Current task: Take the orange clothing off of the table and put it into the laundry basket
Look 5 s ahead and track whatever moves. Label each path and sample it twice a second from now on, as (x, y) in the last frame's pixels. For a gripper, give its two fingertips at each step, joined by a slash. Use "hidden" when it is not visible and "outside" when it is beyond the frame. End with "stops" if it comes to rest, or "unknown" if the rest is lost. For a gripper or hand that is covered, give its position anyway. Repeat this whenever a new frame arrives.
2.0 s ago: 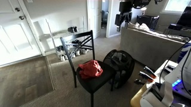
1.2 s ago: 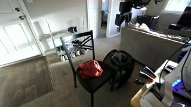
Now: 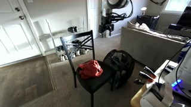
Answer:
gripper: (110, 36)/(102, 38) (106, 38)/(99, 39) (105, 41)/(98, 43) (104, 44)/(97, 46) (104, 44)/(97, 46) (102, 49)/(95, 51) (99, 57)/(92, 59) (96, 56)/(89, 58) (95, 57)/(89, 58) (95, 57)/(88, 58) (96, 62)/(90, 63)

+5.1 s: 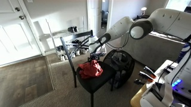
orange clothing: (91, 69) (91, 70) (91, 70) (90, 70) (90, 67) (91, 66) (94, 67) (101, 62) (104, 60) (105, 56) (106, 55)
gripper: (97, 63)/(91, 64) (99, 66)/(93, 68) (97, 67)/(94, 68) (96, 66)/(95, 66) (94, 59)/(93, 59) (97, 59)/(96, 59) (99, 62)/(98, 62) (105, 55)/(104, 55) (108, 52)/(107, 52) (107, 49)/(106, 48) (108, 48)/(107, 47)

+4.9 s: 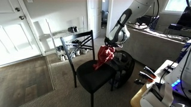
orange clothing: (105, 56) (111, 48) (113, 48) (114, 47) (116, 47) (118, 46) (119, 47) (121, 47) (121, 50) (118, 59) (117, 65)
gripper: (107, 49)/(106, 48) (112, 40)/(111, 39) (115, 35)/(114, 34) (116, 34)/(116, 33) (121, 32)/(121, 31) (121, 32)/(121, 31) (121, 31)/(120, 31) (123, 31)/(123, 30) (126, 34)/(125, 33) (127, 37)/(126, 35) (123, 43)/(119, 37)

